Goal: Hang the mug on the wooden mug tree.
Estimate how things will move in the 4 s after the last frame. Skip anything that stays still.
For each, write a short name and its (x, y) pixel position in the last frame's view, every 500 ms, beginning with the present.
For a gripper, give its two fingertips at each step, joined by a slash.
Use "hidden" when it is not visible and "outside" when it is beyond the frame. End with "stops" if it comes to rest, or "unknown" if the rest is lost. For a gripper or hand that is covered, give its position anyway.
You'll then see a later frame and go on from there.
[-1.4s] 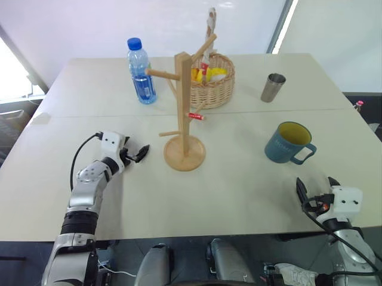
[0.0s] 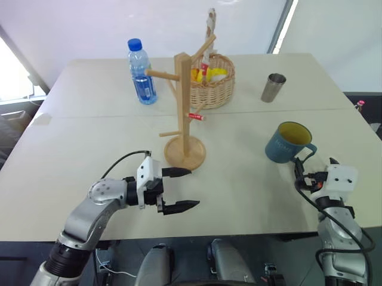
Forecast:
blue mug with yellow interior: (289, 143) (289, 143) (287, 147) (232, 162) (203, 151) (193, 142) (192, 139) stops
left gripper: (192, 172)/(200, 202) (193, 168)/(203, 197) (193, 166)/(203, 195) (172, 158)/(184, 181) (156, 148)/(169, 171) (148, 144)/(161, 167) (147, 142)/(161, 165) (141, 140)/(157, 160) (125, 137)/(144, 148)
right gripper: (297, 158)/(330, 158) (298, 155)/(325, 157) (301, 153)/(310, 154) (248, 147)/(250, 144) (216, 128)/(218, 124) (202, 118)/(206, 109) (196, 117)/(204, 98) (205, 118)/(220, 94) (249, 128)/(268, 111)

